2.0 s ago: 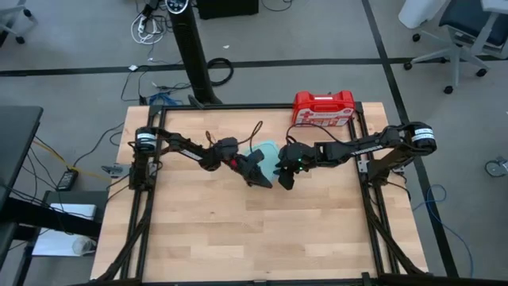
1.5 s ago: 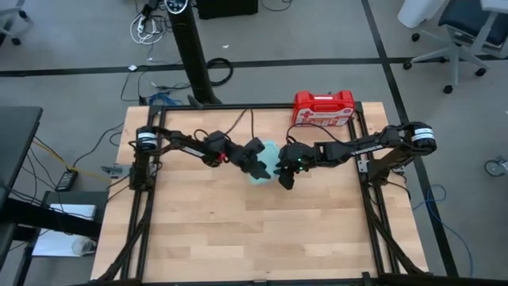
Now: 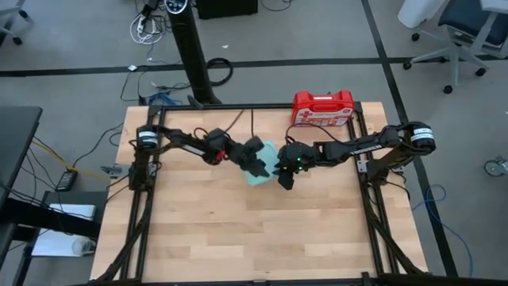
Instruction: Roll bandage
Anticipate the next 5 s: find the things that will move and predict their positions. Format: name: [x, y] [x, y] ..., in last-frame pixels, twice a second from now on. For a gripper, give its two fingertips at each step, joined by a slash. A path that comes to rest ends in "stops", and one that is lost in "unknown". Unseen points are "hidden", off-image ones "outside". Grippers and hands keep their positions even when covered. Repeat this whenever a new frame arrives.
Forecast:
robot's left gripper: [269, 175]/[268, 174] [267, 179]/[265, 178] [272, 191]/[270, 192] [285, 209]/[284, 211] [294, 204]/[294, 208] [277, 186]/[279, 190] [267, 181]/[269, 184] [267, 176]/[269, 179] [264, 169]/[267, 172] stops
robot's right gripper: [274, 173]/[276, 167] [267, 171]/[269, 166] [271, 162]/[274, 159] [290, 154]/[292, 151] [298, 157]/[302, 153] [284, 158]/[285, 155] [272, 158]/[271, 157] [260, 148]/[258, 150] [255, 144]/[254, 146] [252, 143]/[251, 145] [251, 147]/[251, 149]

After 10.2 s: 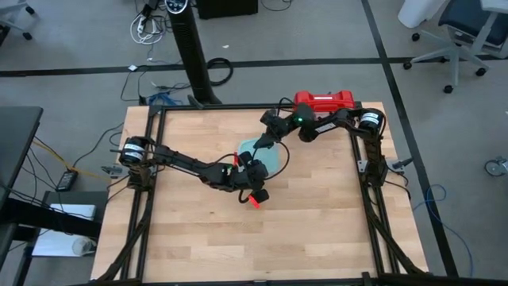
robot's left gripper: [265, 171]/[266, 175] [265, 172]/[267, 175] [266, 172]/[267, 176] [265, 174]/[266, 177] [266, 170]/[267, 174] [279, 182]/[280, 187] [270, 189]/[270, 193] [259, 167]/[260, 170] [258, 165]/[259, 167] [256, 165]/[257, 168] [240, 161]/[241, 164]
robot's right gripper: [257, 144]/[255, 147] [260, 143]/[258, 146] [259, 147]/[258, 149] [261, 147]/[259, 149] [266, 145]/[262, 147] [288, 148]/[282, 147] [283, 172]/[281, 167] [284, 174]/[284, 168] [285, 168]/[286, 161] [279, 172]/[280, 165] [268, 169]/[270, 161]

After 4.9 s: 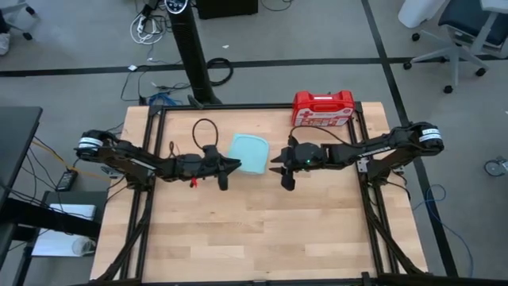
robot's left gripper: [241, 161]/[243, 164] [239, 162]/[241, 164] [239, 161]/[240, 163] [229, 153]/[231, 155] [230, 155]/[232, 158] [230, 155]/[232, 158] [235, 158]/[237, 161] [235, 162]/[236, 166] [227, 175]/[227, 179] [222, 186]/[221, 190] [213, 190]/[213, 194]
robot's right gripper: [270, 169]/[272, 162] [268, 171]/[269, 164] [273, 176]/[274, 169] [268, 150]/[271, 142] [265, 148]/[267, 141] [266, 153]/[266, 146] [267, 167]/[267, 159] [282, 173]/[281, 165] [316, 176]/[313, 167] [325, 185]/[321, 176] [322, 189]/[318, 182]

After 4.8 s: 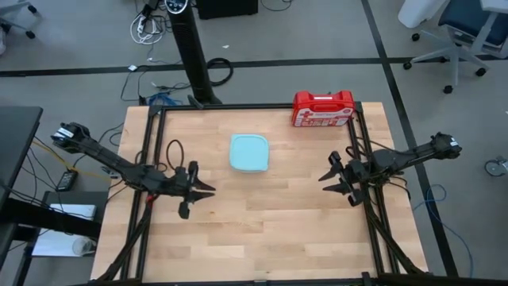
robot's left gripper: [216, 190]/[215, 194] [212, 185]/[212, 189] [212, 183]/[212, 187] [211, 185]/[211, 189] [209, 182]/[208, 186] [206, 183]/[206, 187] [203, 182]/[203, 186] [202, 178]/[202, 182] [202, 170]/[202, 174] [198, 162]/[198, 165] [198, 161]/[198, 164]
robot's right gripper: [323, 188]/[319, 180] [321, 188]/[317, 181] [321, 188]/[317, 181] [330, 182]/[325, 175] [324, 188]/[320, 181] [323, 189]/[320, 183] [324, 191]/[320, 184] [325, 193]/[321, 186] [323, 189]/[319, 182] [318, 174]/[316, 168] [316, 176]/[314, 169]

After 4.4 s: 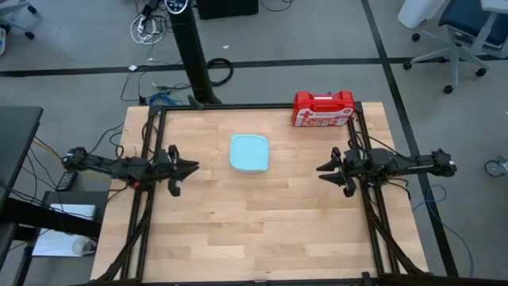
robot's right gripper: [319, 177]/[316, 170] [317, 175]/[315, 168] [311, 182]/[311, 175] [312, 186]/[312, 180] [311, 186]/[311, 180] [311, 184]/[310, 177] [313, 179]/[312, 173] stops

